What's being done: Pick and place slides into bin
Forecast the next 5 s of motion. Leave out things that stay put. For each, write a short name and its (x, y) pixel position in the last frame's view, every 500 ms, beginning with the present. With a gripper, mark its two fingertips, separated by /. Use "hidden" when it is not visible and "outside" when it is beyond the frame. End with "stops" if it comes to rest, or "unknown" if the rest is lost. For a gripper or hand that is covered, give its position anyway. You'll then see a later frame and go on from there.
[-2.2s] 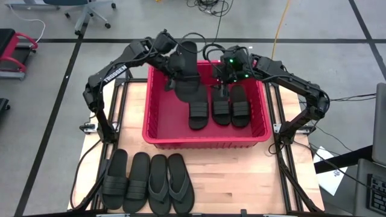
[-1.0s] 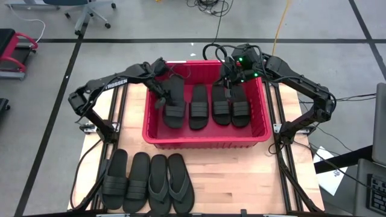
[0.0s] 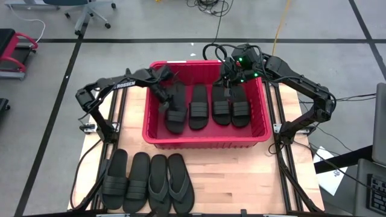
robot's left gripper: (176, 110)/(176, 110) (179, 109)/(179, 109) (178, 108)/(178, 109) (176, 106)/(176, 110) (176, 100)/(176, 105) (176, 103)/(176, 103) (176, 110)/(176, 110) (175, 110)/(175, 110) (154, 92)/(154, 92) (157, 106)/(157, 106) (145, 147)/(145, 147)
robot's right gripper: (213, 84)/(213, 84) (213, 84)/(213, 84) (213, 84)/(213, 84) (213, 84)/(213, 84) (213, 84)/(213, 84) (211, 86)/(211, 86) (210, 88)/(210, 88) (210, 94)/(210, 94) (213, 99)/(213, 99) (214, 110)/(214, 110) (196, 109)/(196, 109)

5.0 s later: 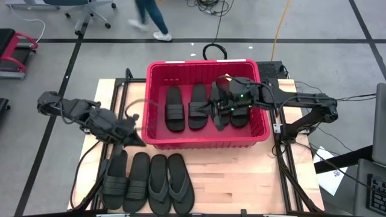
black flip-flop with grey straps: (180, 184) (180, 184) (180, 184) (180, 184) (180, 183) (180, 181) (179, 171) (178, 161) (173, 154) (172, 147) (178, 140)
robot's left gripper: (145, 147)/(145, 147) (154, 171)/(154, 171) (173, 181)/(171, 188) (172, 187)/(169, 195) (172, 188)/(169, 195) (170, 184)/(170, 184) (174, 173)/(174, 173) (176, 160)/(176, 160) (173, 171)/(173, 171) (163, 153)/(163, 153) (168, 148)/(168, 148)
robot's right gripper: (196, 109)/(196, 109) (199, 128)/(199, 128) (220, 154)/(220, 154) (228, 151)/(228, 151) (226, 153)/(226, 153) (225, 153)/(225, 153) (225, 153)/(225, 153) (223, 150)/(219, 142) (218, 137)/(215, 128) (210, 139)/(206, 129) (194, 142)/(191, 131)

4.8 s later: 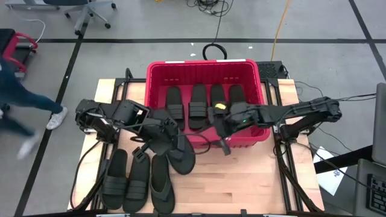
black flip-flop with grey straps: (174, 142) (183, 138) (188, 134) (191, 131) (194, 128) (211, 112) (225, 102) (231, 101) (238, 103) (240, 104) (244, 105)
robot's left gripper: (166, 149)/(166, 149) (172, 146)/(172, 146) (179, 142)/(179, 142) (179, 142)/(179, 142) (181, 130)/(180, 133) (176, 136)/(175, 141) (163, 116)/(162, 122) (153, 99)/(153, 99) (166, 97)/(166, 97) (168, 95)/(169, 96) (168, 93)/(169, 96)
robot's right gripper: (201, 143)/(197, 132) (191, 137)/(188, 127) (188, 134)/(186, 123) (187, 136)/(187, 133) (194, 125)/(194, 125) (211, 105)/(211, 105) (224, 95)/(224, 95) (230, 93)/(230, 93) (236, 99)/(236, 99) (240, 104)/(240, 104) (245, 109)/(244, 106)

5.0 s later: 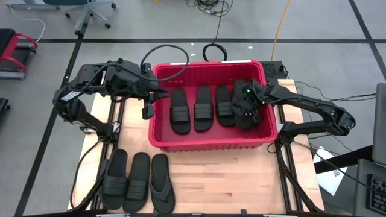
robot's left gripper: (168, 93)/(169, 96) (166, 96)/(166, 99) (166, 96)/(166, 99) (166, 96)/(166, 99) (166, 95)/(166, 98) (161, 91)/(162, 95) (165, 96)/(165, 97) (165, 98)/(165, 98) (165, 98)/(165, 98) (165, 105)/(165, 105) (165, 103)/(165, 103)
robot's right gripper: (245, 109)/(244, 106) (248, 112)/(245, 105) (248, 111)/(246, 103) (244, 115)/(242, 107) (245, 112)/(244, 104) (229, 83)/(229, 81) (221, 92)/(221, 92) (229, 108)/(229, 108) (239, 120)/(239, 120) (232, 112)/(232, 109) (229, 100)/(230, 92)

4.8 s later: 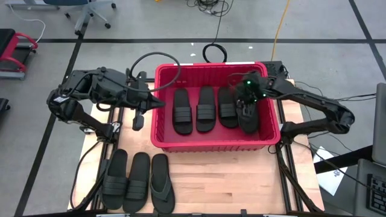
black flip-flop with grey straps: (162, 184) (162, 184) (162, 184) (162, 184) (162, 184) (162, 184) (162, 184) (160, 182) (156, 170) (158, 146) (177, 115)
robot's left gripper: (165, 105)/(165, 105) (160, 108)/(160, 108) (150, 153)/(149, 154) (151, 183)/(149, 187) (156, 182)/(151, 194) (156, 183)/(151, 193) (155, 188)/(151, 196) (154, 190)/(154, 190) (148, 189)/(148, 189) (148, 159)/(148, 159) (171, 123)/(171, 123)
robot's right gripper: (233, 106)/(234, 100) (230, 97)/(230, 96) (216, 122)/(216, 122) (215, 126)/(215, 126) (220, 131)/(219, 130) (219, 130)/(219, 130) (219, 130)/(219, 130) (219, 130)/(219, 130) (219, 132)/(219, 131) (214, 126)/(214, 120) (214, 108)/(217, 100)

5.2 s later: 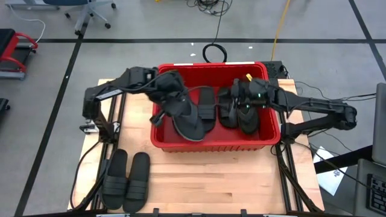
black flip-flop with grey straps: (183, 108) (187, 95) (189, 86) (189, 86) (190, 86) (195, 87) (199, 89) (200, 84) (207, 78) (222, 89) (226, 98)
robot's left gripper: (180, 116)/(180, 116) (186, 99)/(186, 99) (186, 93)/(186, 93) (185, 93)/(185, 93) (188, 94)/(188, 94) (192, 97)/(192, 97) (193, 98)/(193, 98) (193, 90)/(192, 93) (179, 73)/(178, 81) (156, 62)/(156, 62) (154, 60)/(155, 61)
robot's right gripper: (215, 103)/(216, 96) (212, 96)/(210, 94) (200, 92)/(200, 93) (201, 85)/(201, 86) (202, 86)/(201, 87) (202, 85)/(201, 86) (201, 90)/(200, 91) (200, 85)/(200, 85) (204, 77)/(204, 77) (218, 91)/(218, 91) (220, 103)/(220, 103)

